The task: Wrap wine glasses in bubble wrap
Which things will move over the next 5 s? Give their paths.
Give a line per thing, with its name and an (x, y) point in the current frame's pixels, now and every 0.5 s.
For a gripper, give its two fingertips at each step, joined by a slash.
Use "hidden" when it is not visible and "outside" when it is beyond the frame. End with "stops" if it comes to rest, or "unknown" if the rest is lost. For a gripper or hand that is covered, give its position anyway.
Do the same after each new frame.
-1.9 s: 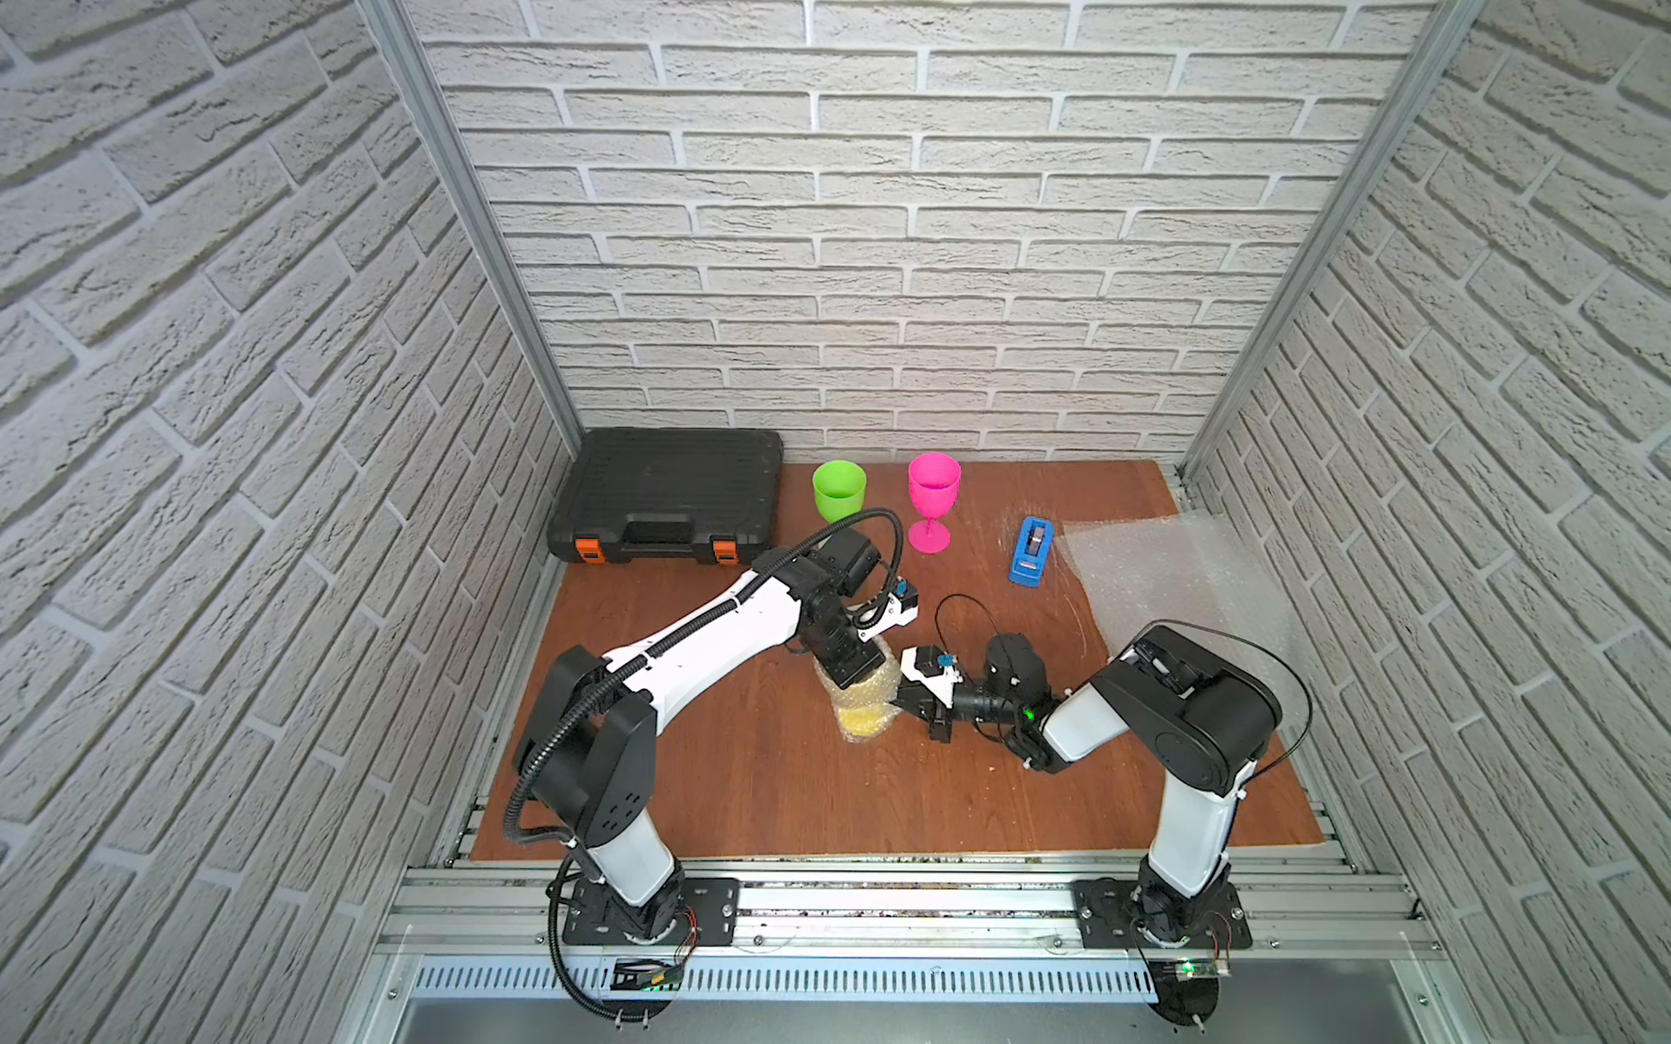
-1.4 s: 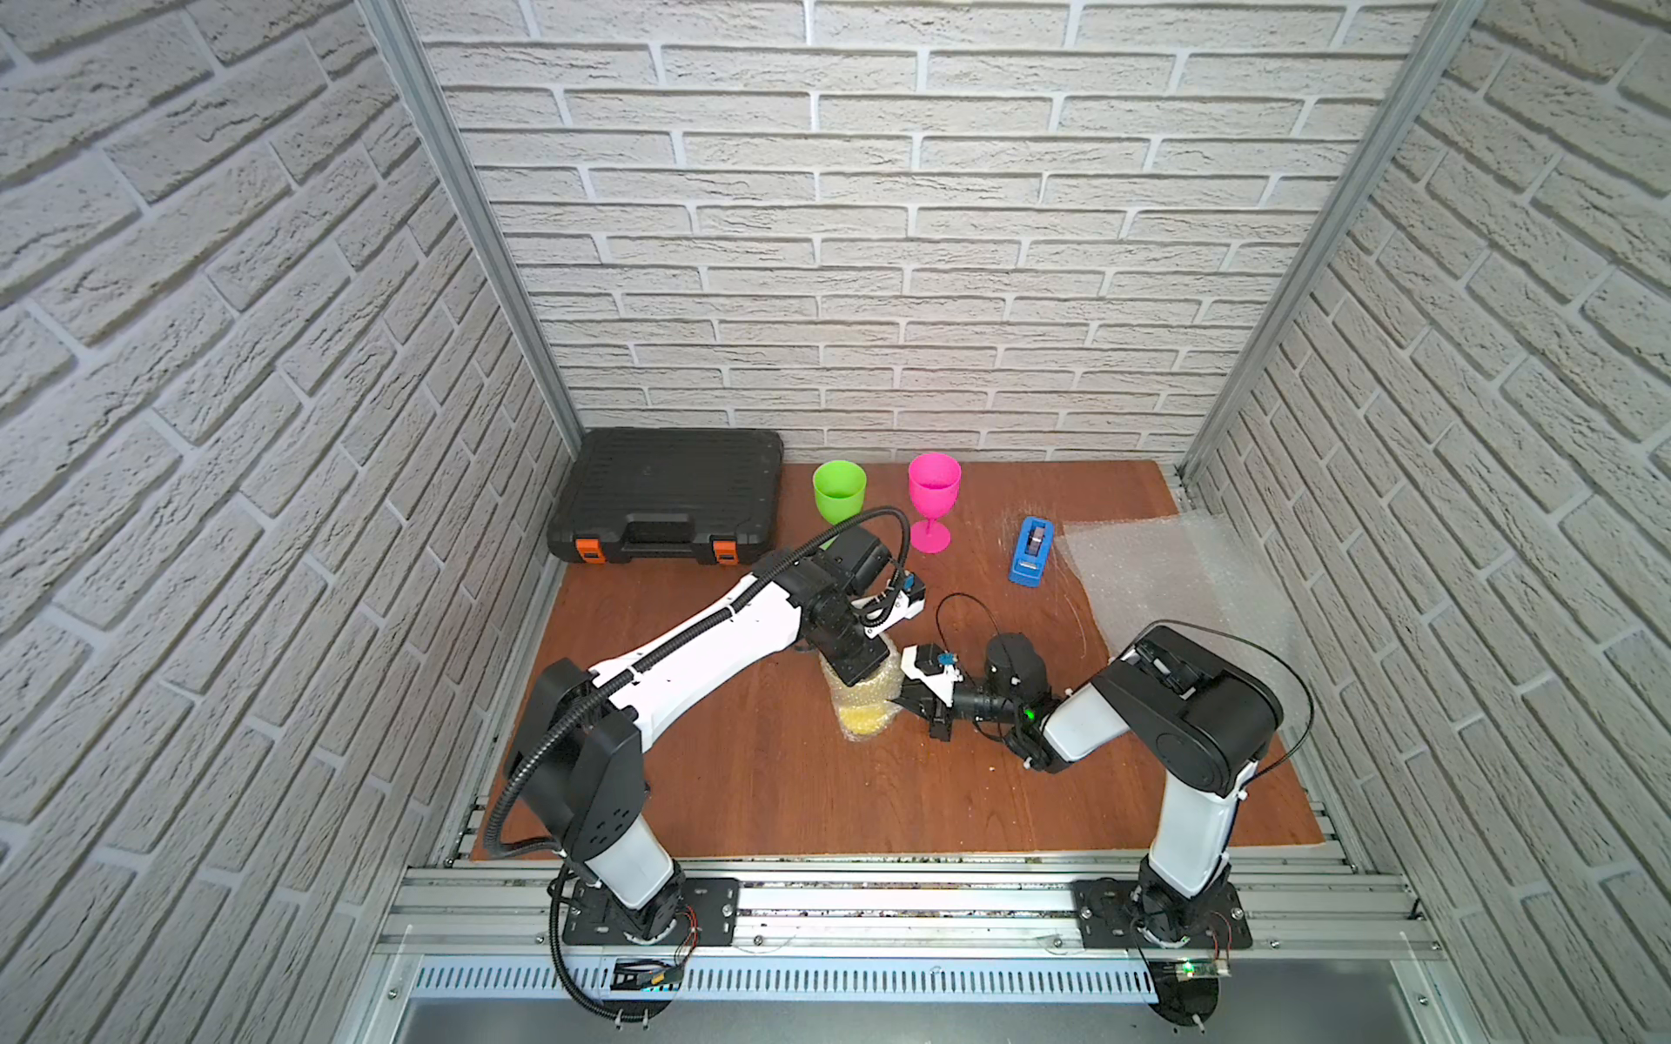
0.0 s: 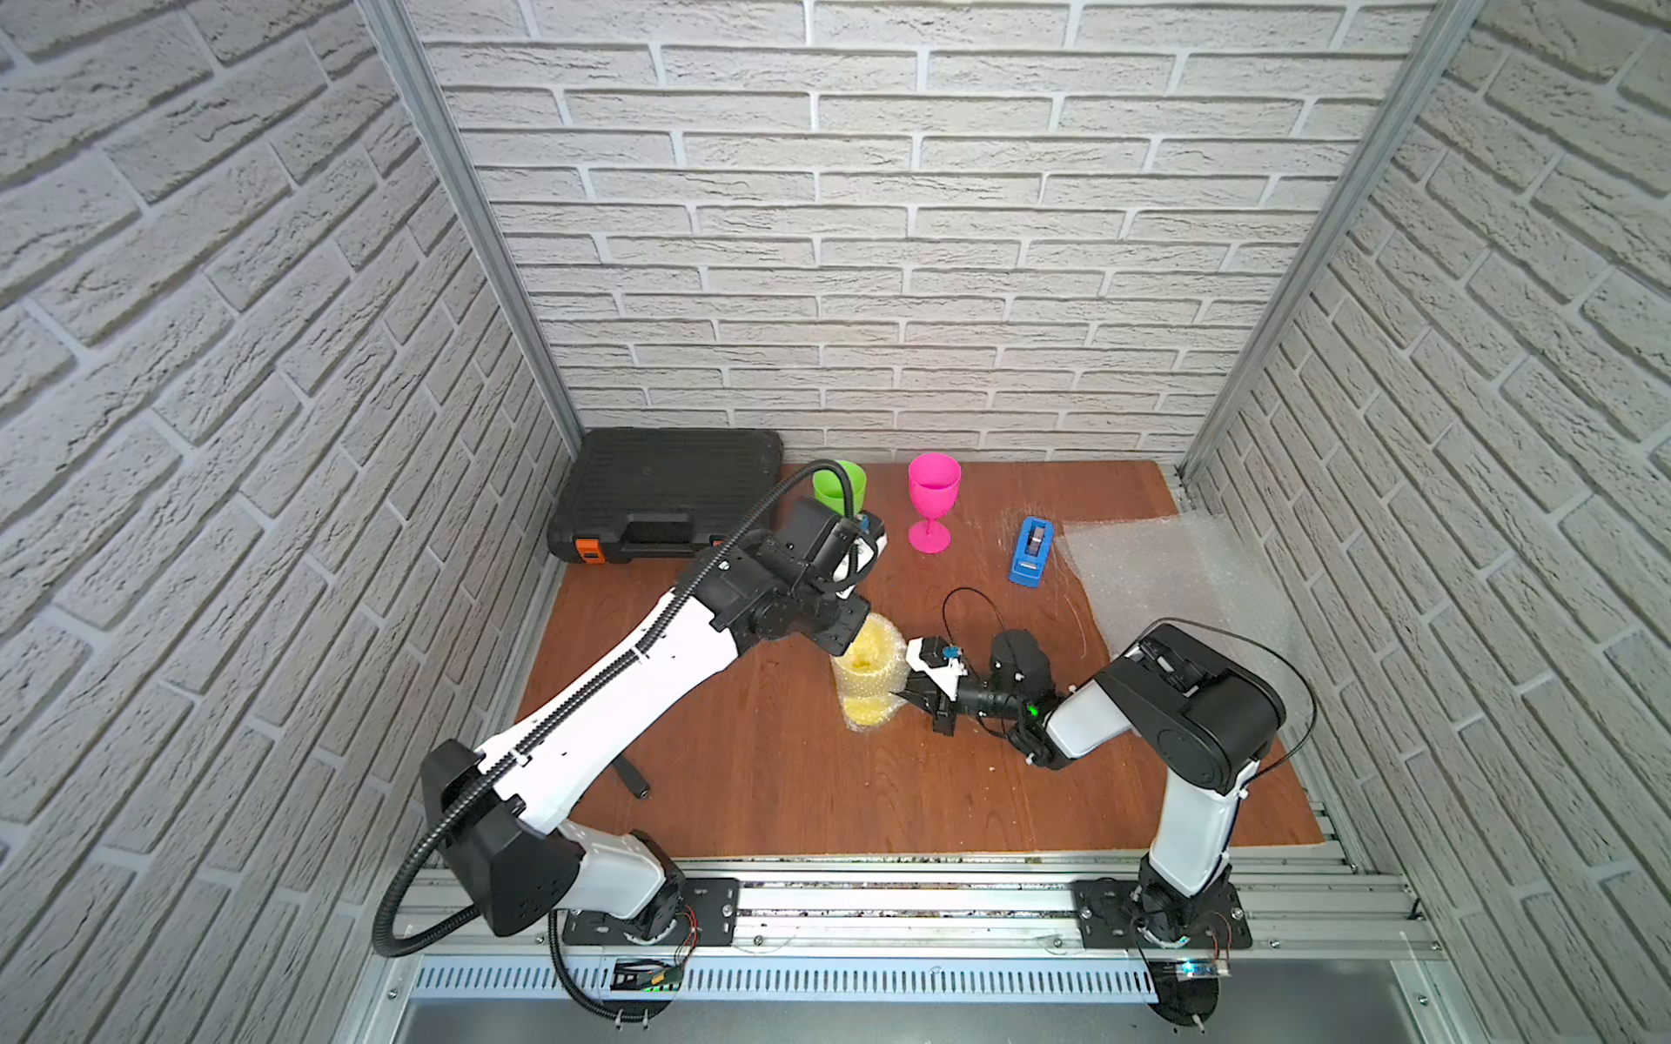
yellow wine glass in bubble wrap: (869, 673) (869, 671) (864, 663) (870, 664) (880, 663) (904, 652) (962, 611) (988, 546) (989, 513) (988, 498) (987, 487)
robot's left gripper: (837, 605)/(860, 620) (810, 657)/(836, 657) (822, 644)/(824, 643) (825, 646)/(829, 647) (837, 645)/(842, 645) (846, 636)/(878, 635) (792, 604)/(842, 603) (735, 579)/(785, 582) (719, 583)/(765, 585) (729, 602)/(771, 604) (729, 599)/(771, 601)
robot's right gripper: (885, 686)/(885, 685) (885, 685)/(885, 684) (906, 677)/(915, 656) (876, 605)/(888, 601) (885, 641)/(908, 639) (922, 636)/(927, 635) (993, 590)/(997, 589) (1027, 524)/(1031, 524) (1016, 486)/(1020, 486) (1013, 468)/(1017, 468) (1016, 467)/(1020, 467)

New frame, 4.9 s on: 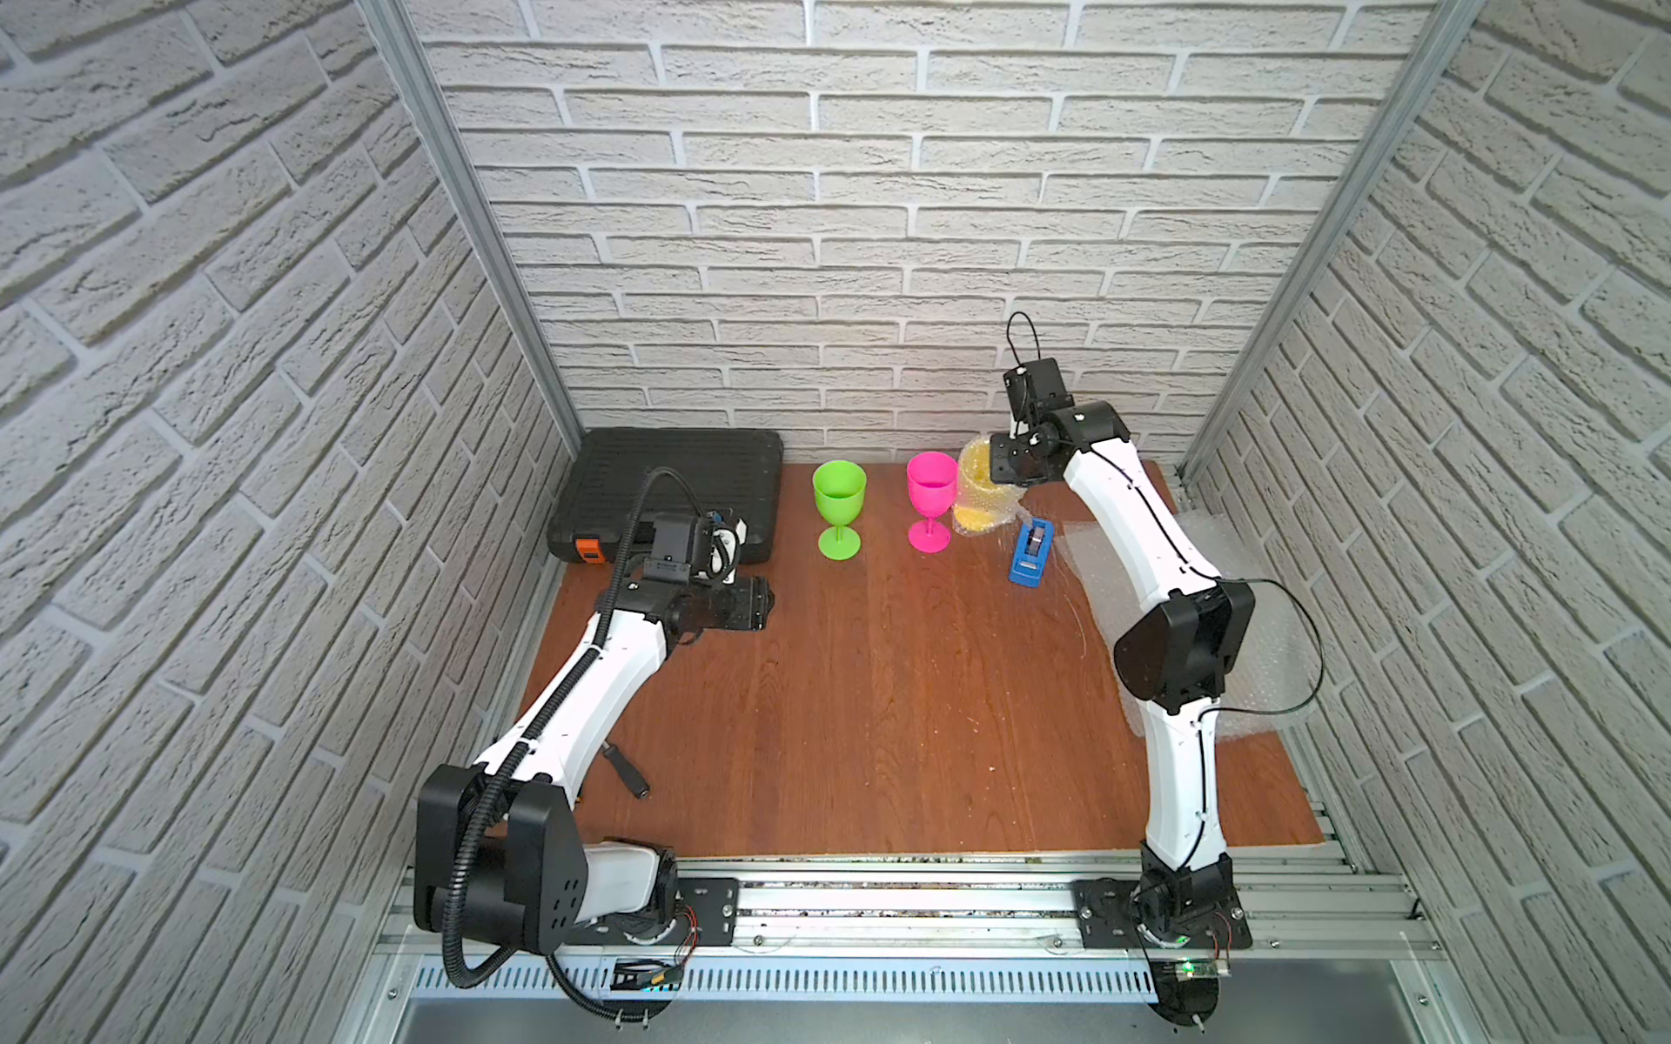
robot's right gripper: (1016, 465)/(1019, 465) (1013, 475)/(1016, 475) (1007, 449)/(1026, 450) (1020, 440)/(1039, 442) (1016, 433)/(1035, 436) (1013, 426)/(1032, 429) (1029, 390)/(1046, 393) (967, 483)/(986, 488) (1078, 520)/(1106, 527) (1064, 529)/(1099, 537) (1065, 526)/(1086, 530)

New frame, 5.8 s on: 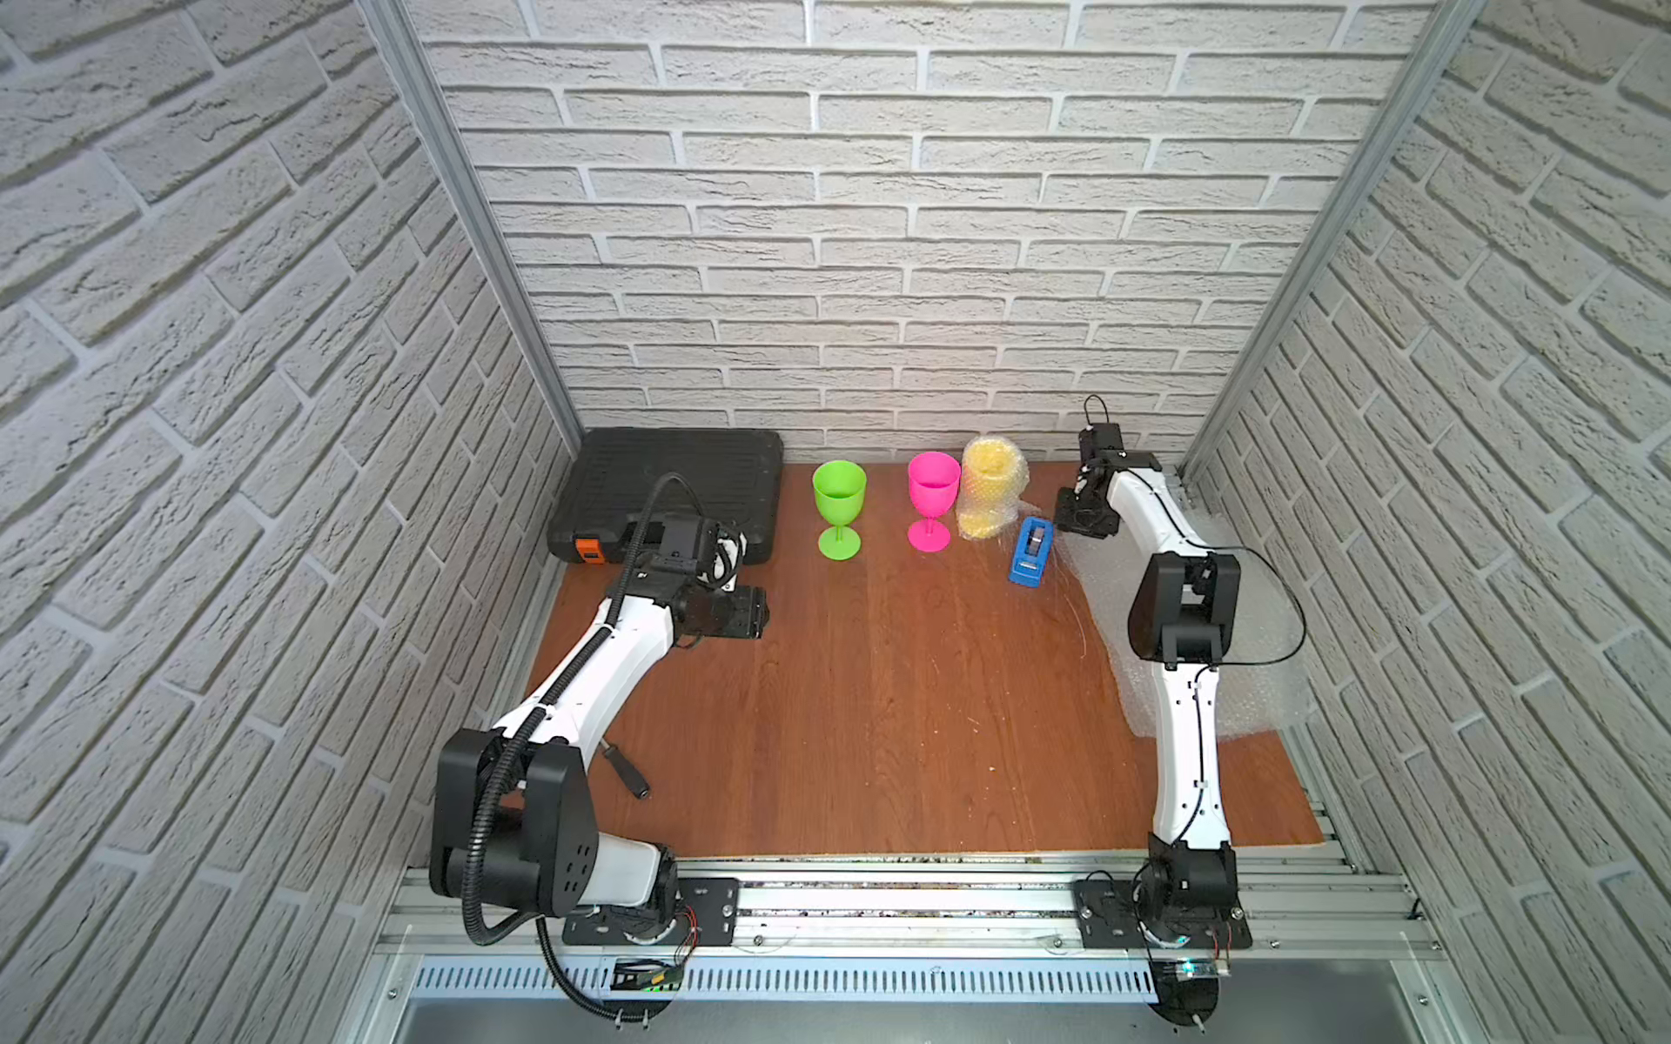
bubble wrap sheet: (1183, 621) (1183, 621) (1183, 621) (1180, 619) (1178, 624) (1180, 645) (990, 723) (968, 728) (947, 732) (945, 733) (908, 704)
robot's left gripper: (725, 614)/(765, 616) (725, 615)/(765, 617) (725, 616)/(765, 618) (726, 616)/(766, 618) (728, 615)/(768, 617) (735, 605)/(776, 610) (710, 594)/(754, 595) (720, 626)/(762, 623) (836, 635)/(871, 637) (855, 706)/(889, 707) (814, 691)/(847, 686)
robot's right gripper: (1066, 526)/(1086, 531) (1064, 531)/(1084, 536) (1078, 529)/(1081, 529) (1087, 516)/(1087, 516) (1099, 520)/(1099, 520) (1085, 530)/(1085, 531) (820, 666)/(820, 666) (830, 752)/(846, 729) (915, 733)/(955, 716) (996, 713)/(1052, 719) (960, 674)/(1008, 681)

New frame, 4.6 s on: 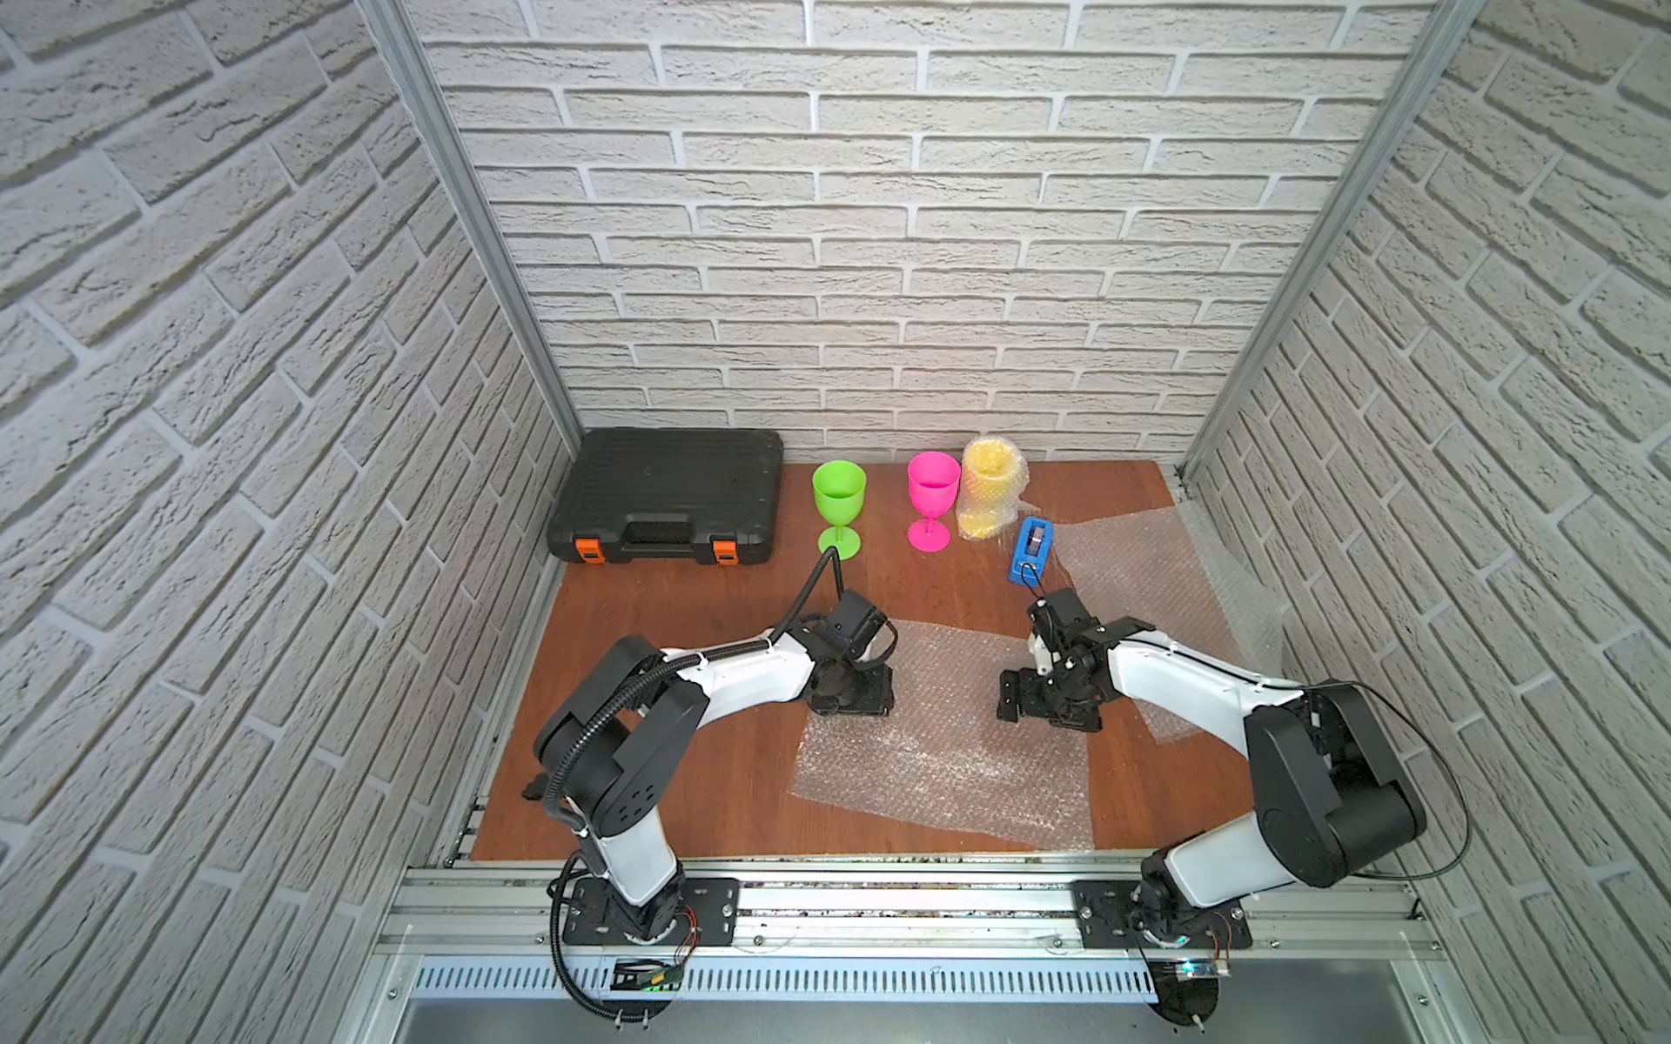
pink wine glass: (932, 499) (932, 499) (932, 499) (932, 499) (932, 499) (933, 497) (936, 498) (936, 508) (931, 525) (914, 584) (888, 669)
bubble wrap sheet: (945, 733) (898, 697) (908, 699) (919, 701) stops
robot's left gripper: (858, 704)/(891, 705) (803, 692)/(835, 687) (771, 686)/(807, 680) (779, 706)/(811, 699) (784, 714)/(817, 706) (780, 712)/(814, 703) (780, 709)/(814, 699) (775, 706)/(809, 697) (768, 707)/(802, 699) (786, 716)/(819, 709) (761, 704)/(794, 694)
robot's right gripper: (998, 715)/(1054, 723) (954, 668)/(1001, 675) (973, 667)/(1023, 671) (942, 581)/(988, 577) (912, 539)/(955, 526) (908, 497)/(954, 486) (911, 488)/(947, 479) (915, 484)/(951, 470) (904, 503)/(940, 487) (897, 572)/(933, 561) (862, 654)/(897, 653)

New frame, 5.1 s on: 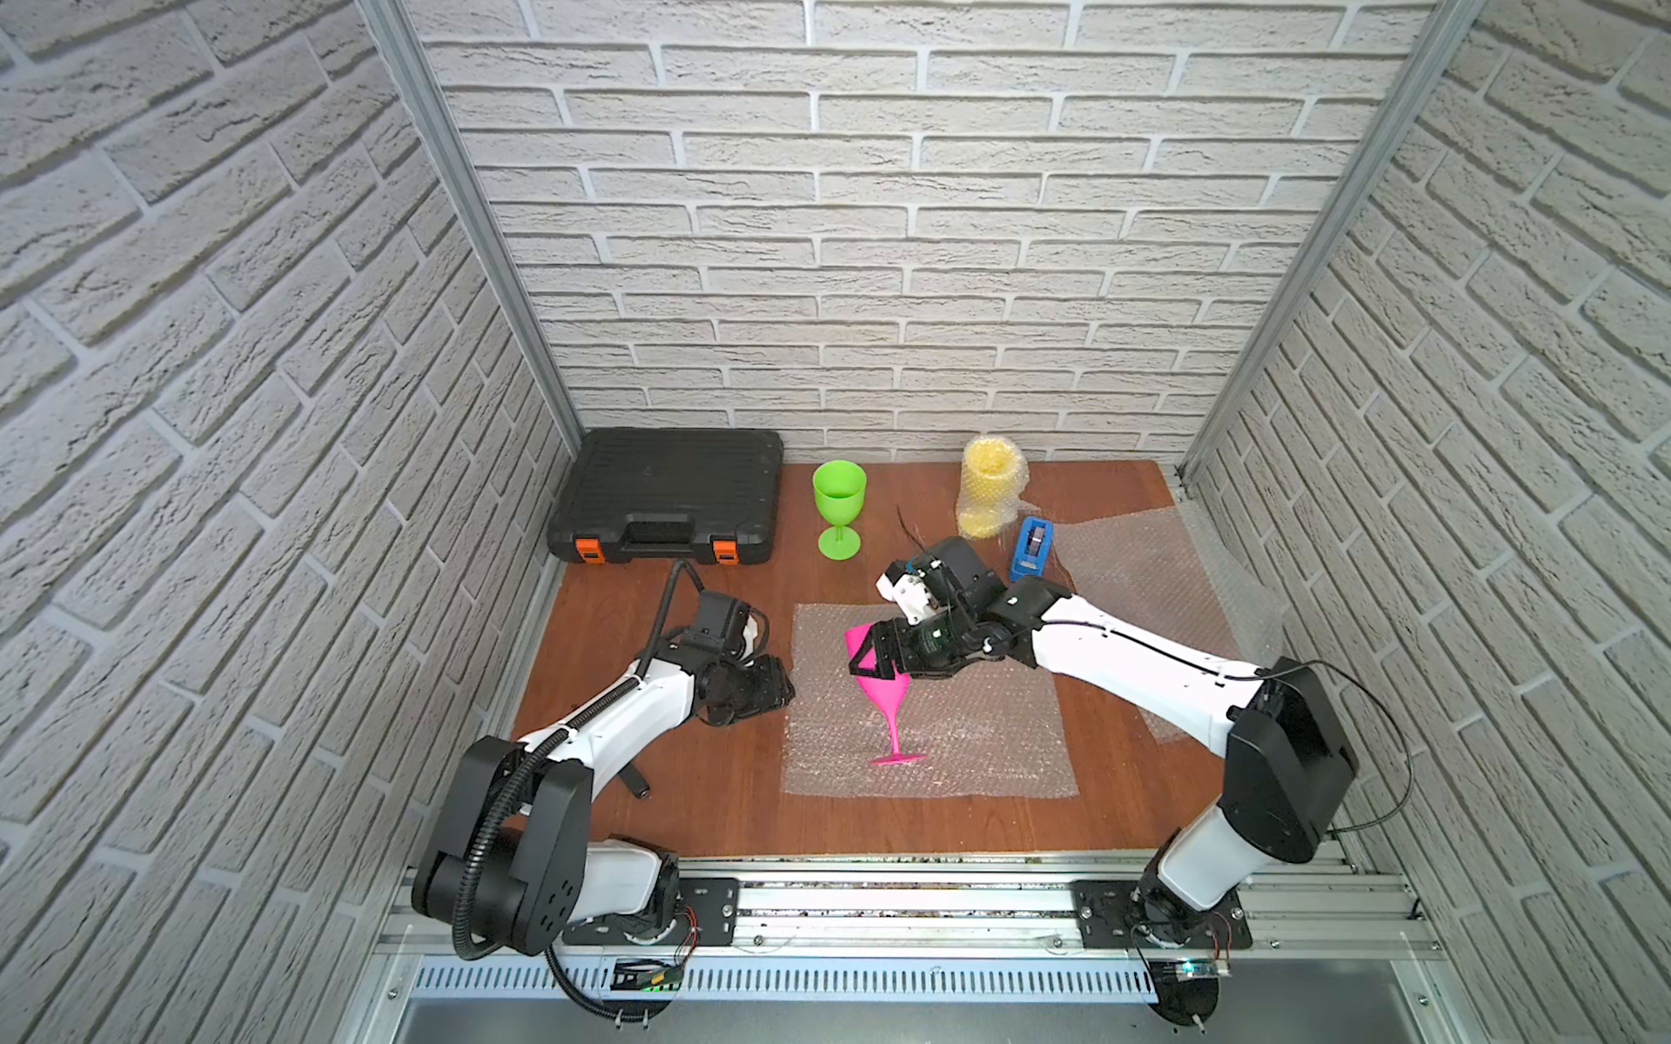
pink wine glass: (882, 686) (854, 697) (843, 694) (849, 692) (851, 707) (860, 697) (863, 688) (852, 701) (856, 698) stops
robot's left gripper: (761, 705)/(792, 694) (777, 711)/(805, 702) (791, 707)/(818, 700) (784, 710)/(812, 704) (787, 712)/(811, 707) (805, 711)/(807, 711) (801, 715)/(801, 715) (801, 713)/(802, 713) (800, 711)/(800, 711) (806, 684)/(806, 684) (864, 670)/(864, 670)
robot's right gripper: (854, 667)/(890, 668) (827, 677)/(867, 689) (816, 675)/(856, 687) (821, 671)/(862, 683) (823, 690)/(864, 701) (832, 671)/(877, 681) (834, 679)/(875, 692) (820, 684)/(868, 697) (831, 661)/(882, 671) (900, 699)/(914, 702) (892, 691)/(901, 694)

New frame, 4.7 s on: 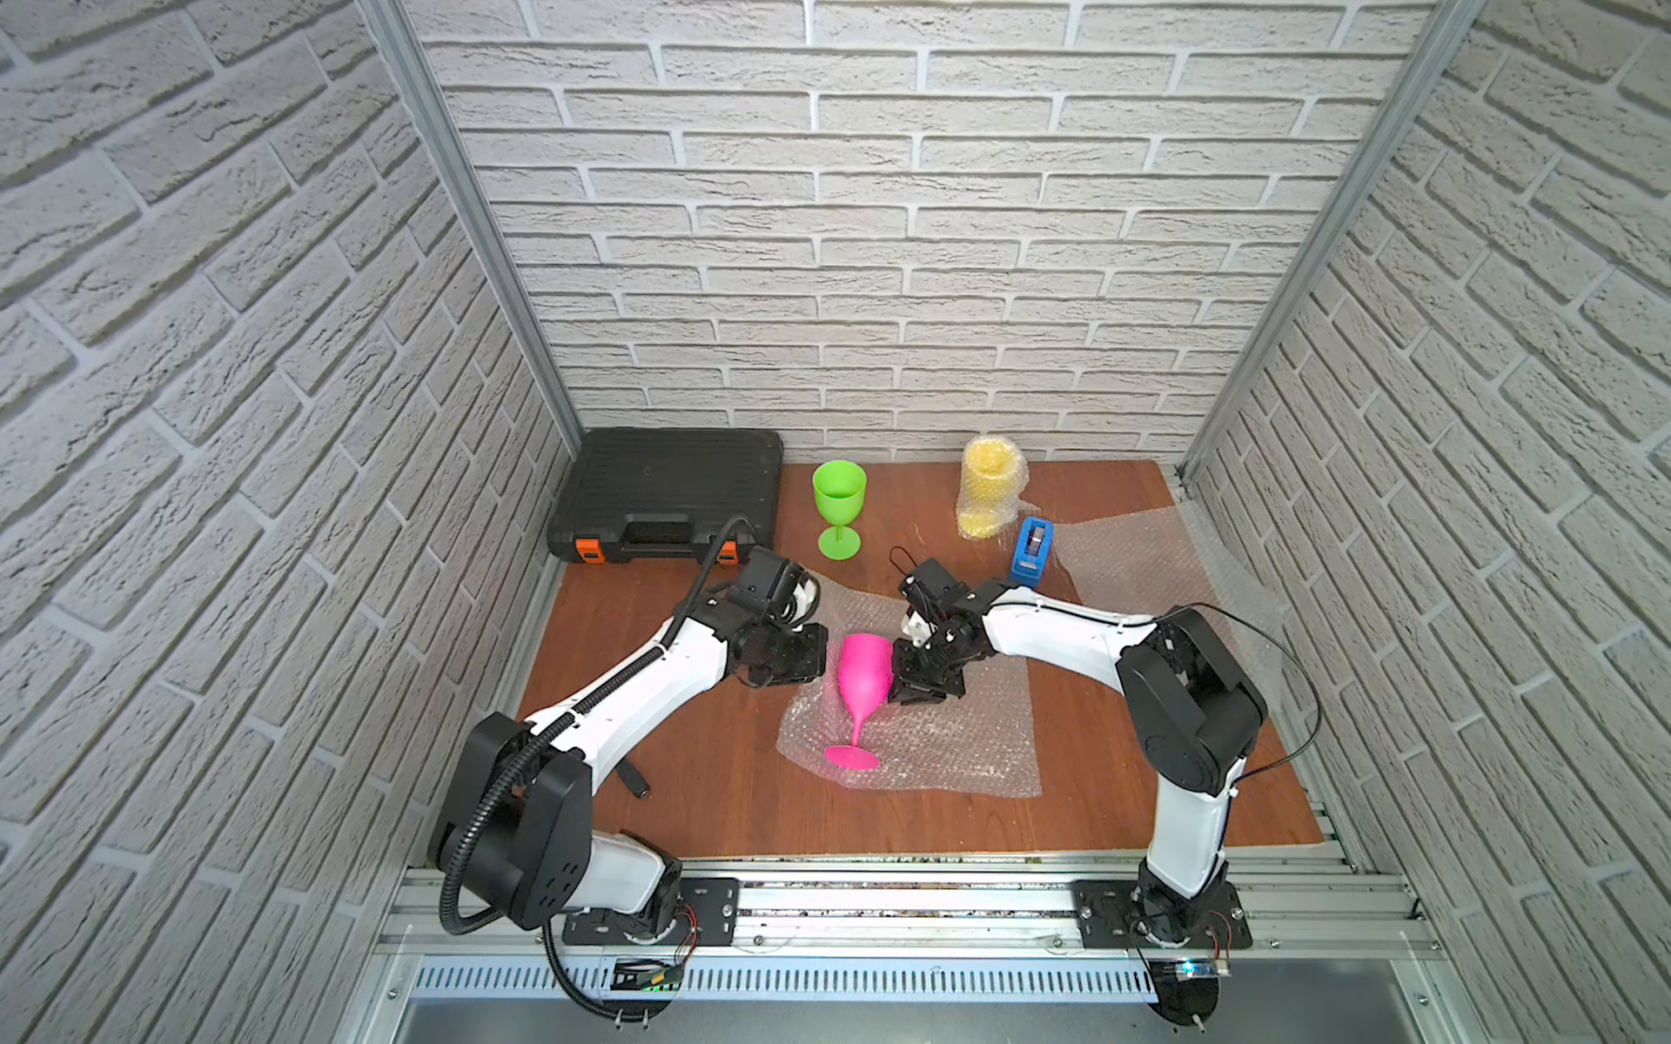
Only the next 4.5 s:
bubble wrap sheet: (914, 697) (926, 689) (930, 685) (930, 682) (931, 679) (923, 679) (901, 669) (878, 654) stops
robot's left gripper: (824, 669)/(824, 669) (881, 679)/(882, 679) (898, 679)/(898, 679) (879, 669)/(905, 669) (851, 649)/(911, 651) (864, 658)/(920, 661) (855, 662)/(896, 653) (842, 655)/(866, 635) stops
robot's right gripper: (890, 699)/(901, 701) (896, 693)/(906, 696) (897, 652)/(914, 662) (902, 661)/(903, 661) (926, 668)/(927, 669) (933, 673)/(938, 675) (938, 671)/(955, 677) (900, 735)/(907, 736) (904, 721)/(909, 722) (939, 720)/(944, 721)

